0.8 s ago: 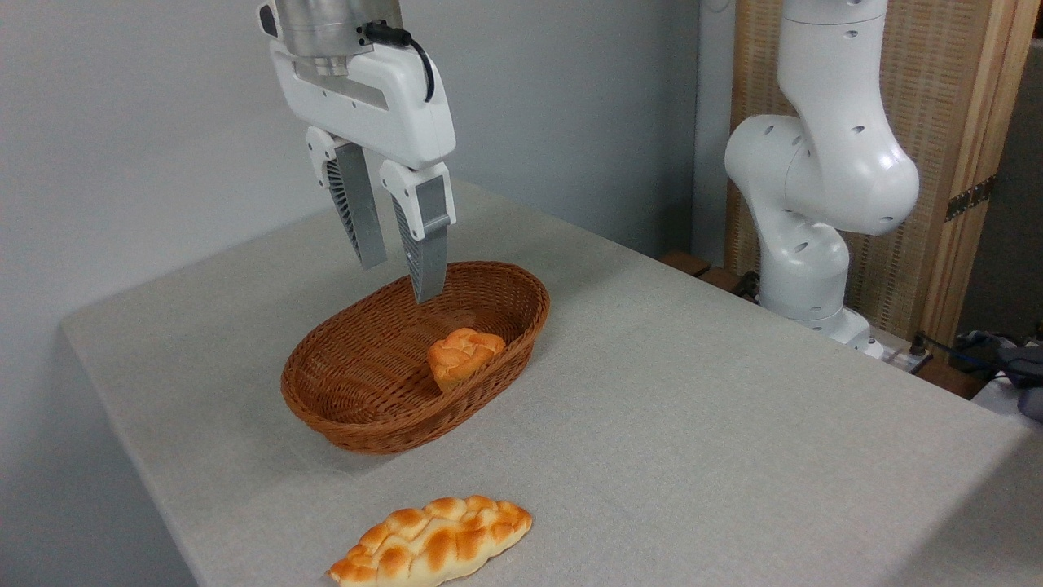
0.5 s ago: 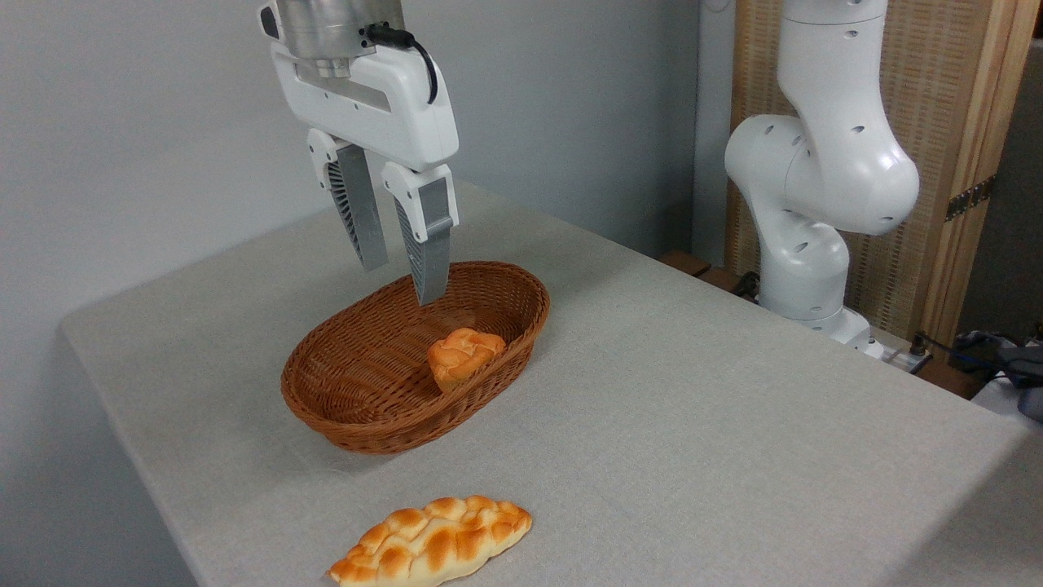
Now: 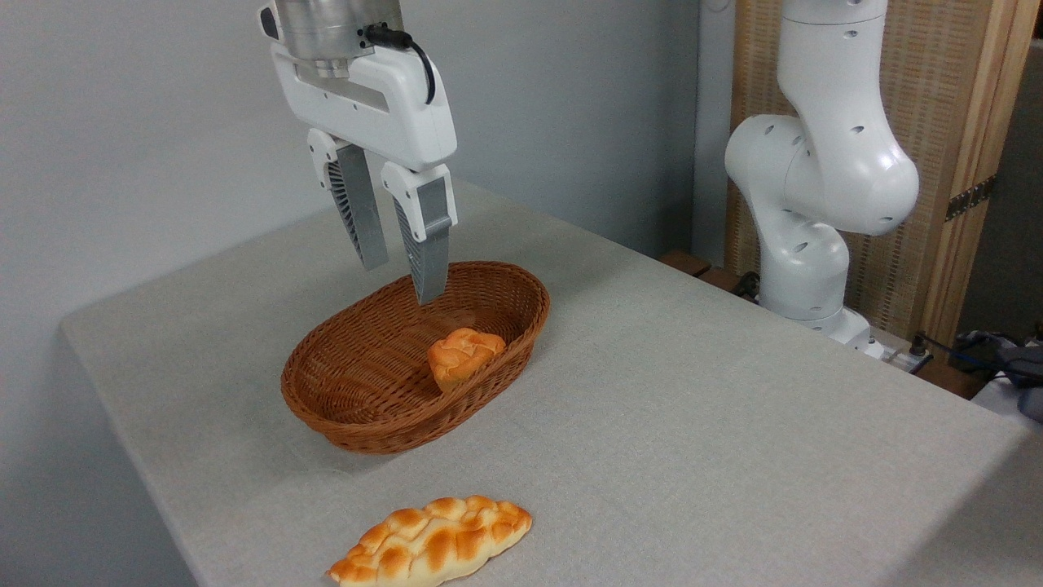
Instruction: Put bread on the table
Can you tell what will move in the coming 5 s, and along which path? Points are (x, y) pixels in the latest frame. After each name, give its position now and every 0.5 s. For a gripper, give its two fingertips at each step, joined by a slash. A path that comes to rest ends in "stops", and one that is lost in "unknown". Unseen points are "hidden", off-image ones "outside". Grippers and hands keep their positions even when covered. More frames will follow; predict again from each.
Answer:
robot gripper: (430, 300)/(375, 266) (430, 300)/(375, 266) (442, 299)/(392, 266) (457, 297)/(414, 267) (451, 322)/(418, 291) (443, 353)/(420, 320) (450, 377)/(434, 342) (449, 382)/(437, 347) (445, 378)/(439, 353) (441, 371)/(439, 355) (448, 361)/(445, 346)

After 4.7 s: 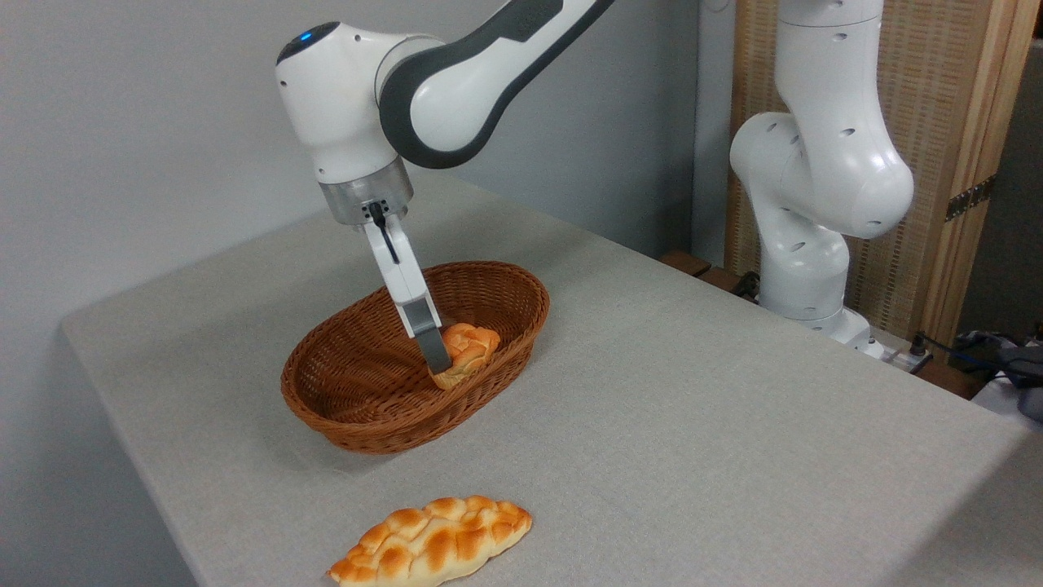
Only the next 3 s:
small orange knotted bread roll: (463, 355) (479, 344) (495, 333) (518, 341) (511, 404) (508, 419) (508, 419)
robot gripper: (440, 369)/(438, 354) (453, 355)/(450, 341) (465, 342)/(462, 327) (486, 348)/(483, 334) (492, 357)/(482, 325) (476, 334)/(441, 297) (448, 302)/(396, 266)

